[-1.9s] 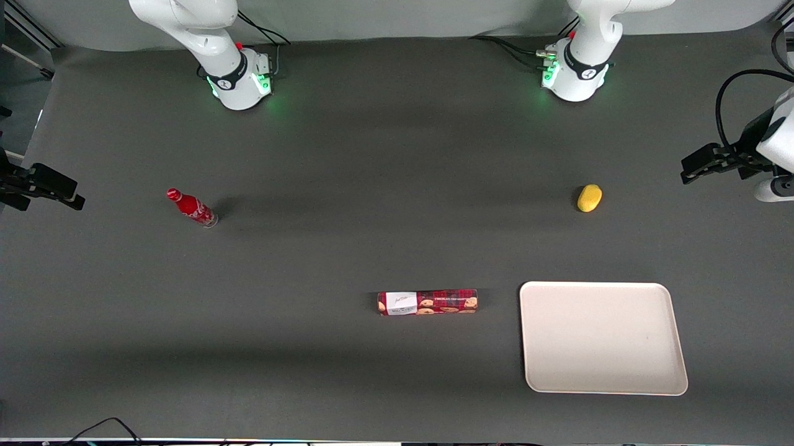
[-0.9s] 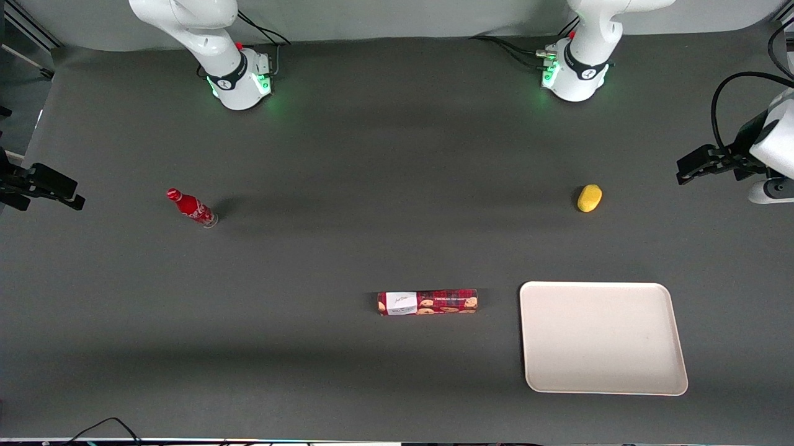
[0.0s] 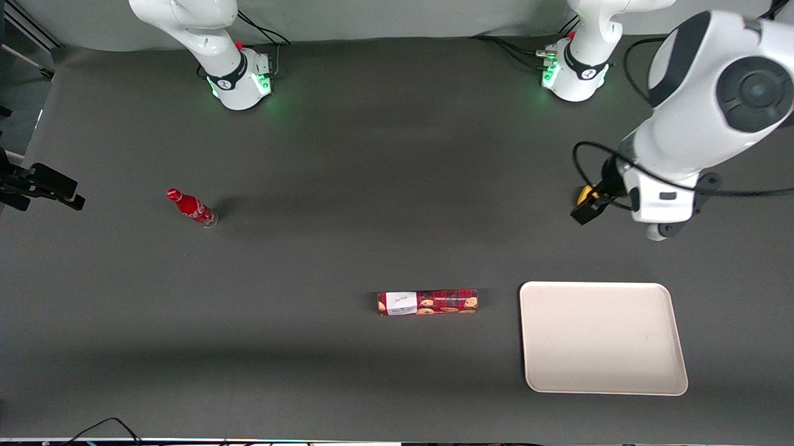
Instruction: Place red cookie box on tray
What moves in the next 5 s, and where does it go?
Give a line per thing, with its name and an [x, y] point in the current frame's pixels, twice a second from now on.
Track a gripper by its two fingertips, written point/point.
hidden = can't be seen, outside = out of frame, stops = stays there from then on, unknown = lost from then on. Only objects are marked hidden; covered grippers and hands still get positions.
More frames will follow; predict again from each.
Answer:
red cookie box: [428, 302] [428, 302] [428, 302] [428, 302] [428, 302] [428, 302] [428, 302] [429, 302] [436, 293] [448, 279] [460, 264]
gripper: [577, 214]/[607, 182] [507, 246]/[522, 208] [458, 265]/[467, 227] [450, 286]/[455, 250] [450, 304]/[453, 269] [450, 311]/[453, 276] [455, 314]/[457, 280] [452, 307]/[454, 292] [454, 306]/[456, 293] [463, 303]/[466, 289] [485, 285]/[490, 270]

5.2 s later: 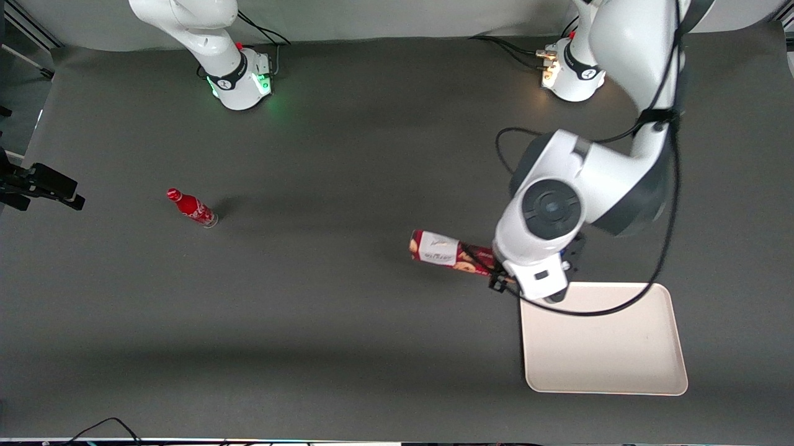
red cookie box: [465, 258] [517, 207] [600, 217] [657, 233] [650, 264] [644, 294] [648, 305] [660, 315] [663, 324] [665, 331] [664, 335]
gripper: [498, 274]/[504, 258] [543, 227]/[553, 212] [614, 237]/[631, 228] [663, 273]/[682, 273] [641, 312]/[658, 316] [640, 321]/[656, 323] [645, 330]/[661, 332] [660, 340]/[676, 342] [664, 349]/[681, 351] [666, 358]/[683, 360] [664, 360]/[684, 362]

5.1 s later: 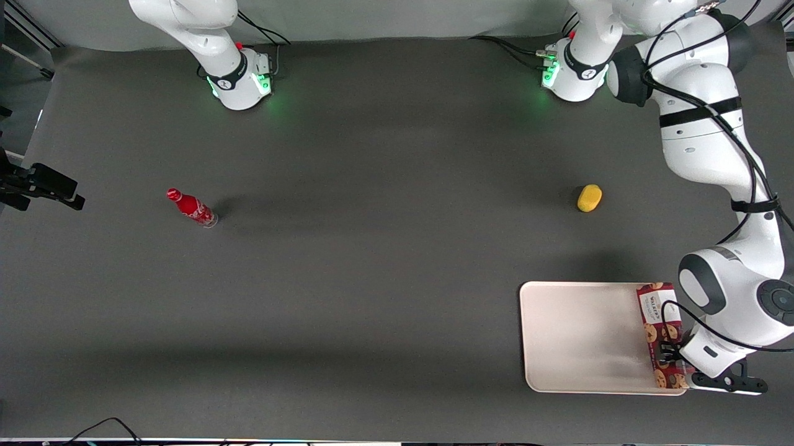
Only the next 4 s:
gripper: [662, 361]/[687, 363] [656, 361]/[697, 364] [641, 347]/[680, 347] [649, 305]/[690, 304] [623, 250]/[665, 240] [630, 211]/[676, 202] [657, 210]/[705, 199] [661, 200]/[709, 190] [671, 193]/[719, 184]

